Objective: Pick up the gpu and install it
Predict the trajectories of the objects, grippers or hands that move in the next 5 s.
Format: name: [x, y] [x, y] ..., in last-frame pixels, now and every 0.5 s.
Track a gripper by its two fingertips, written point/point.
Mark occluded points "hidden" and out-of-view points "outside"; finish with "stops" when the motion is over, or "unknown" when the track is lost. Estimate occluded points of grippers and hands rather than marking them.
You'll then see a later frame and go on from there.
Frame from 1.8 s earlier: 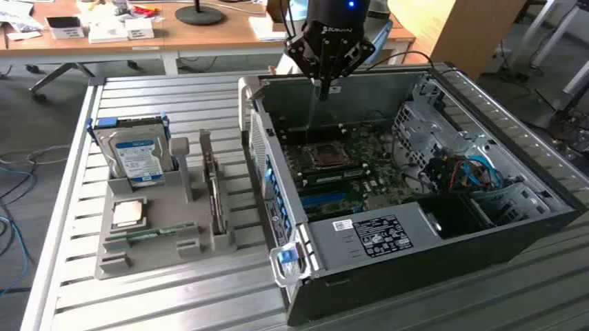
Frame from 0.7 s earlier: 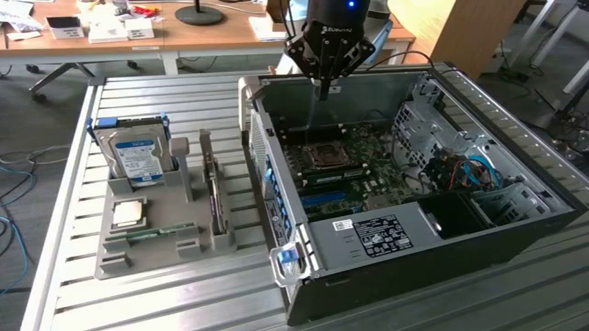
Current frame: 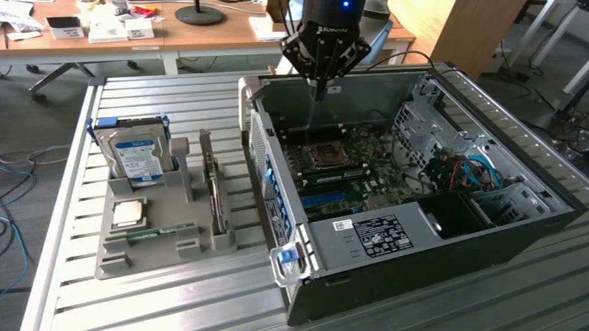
gripper: [317, 97]/[316, 97] [312, 97]/[312, 97] [307, 98]/[307, 98] [301, 98]/[301, 98] [297, 99]/[297, 99] [294, 99]/[293, 99] [291, 99]/[291, 99] [288, 99]/[288, 99] [286, 100]/[286, 100] stops

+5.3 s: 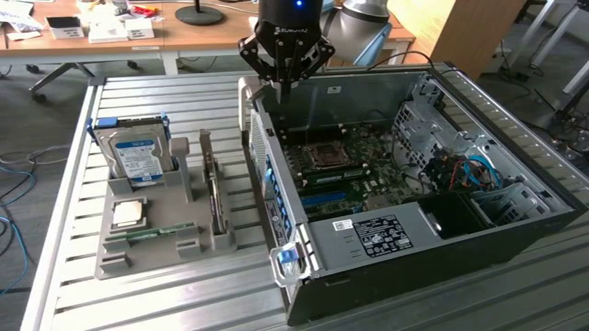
gripper: [283, 100]/[282, 100] [282, 100]/[281, 100] [281, 100]/[281, 100] [280, 100]/[280, 100] [278, 100]/[278, 100] [273, 101]/[273, 101] [268, 102]/[267, 102] [262, 102]/[262, 102] [261, 102]/[260, 102] stops

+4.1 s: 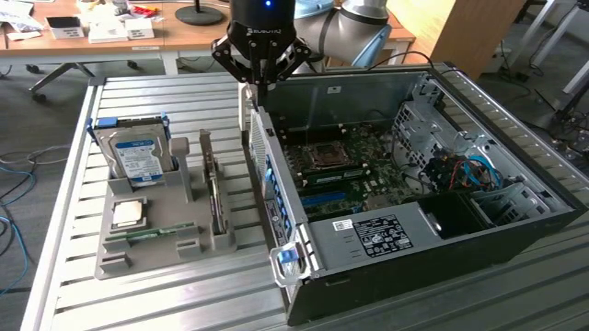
gripper: [261, 102]/[260, 102] [260, 102]/[260, 102] [256, 103]/[255, 103] [248, 104]/[248, 104] [242, 104]/[242, 104] [240, 104]/[239, 104] [238, 104]/[238, 104] stops

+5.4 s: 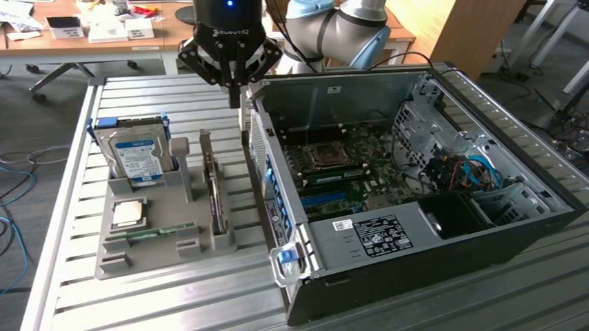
gripper: [234, 105]/[234, 105] [229, 105]/[229, 105] [223, 106]/[222, 106] [217, 106]/[217, 106] [211, 107]/[211, 107] [207, 107]/[206, 107] [206, 107]/[206, 107] [206, 107]/[206, 107] [206, 107]/[206, 107] [207, 110]/[207, 110] [207, 114]/[207, 114]

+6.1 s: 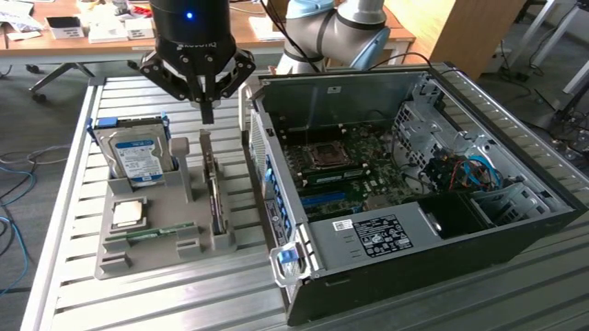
gripper: [208, 120]/[208, 120] [208, 120]/[208, 120] [206, 121]/[206, 121] [205, 126]/[204, 126] [201, 130]/[201, 130] [200, 133]/[199, 133] stops

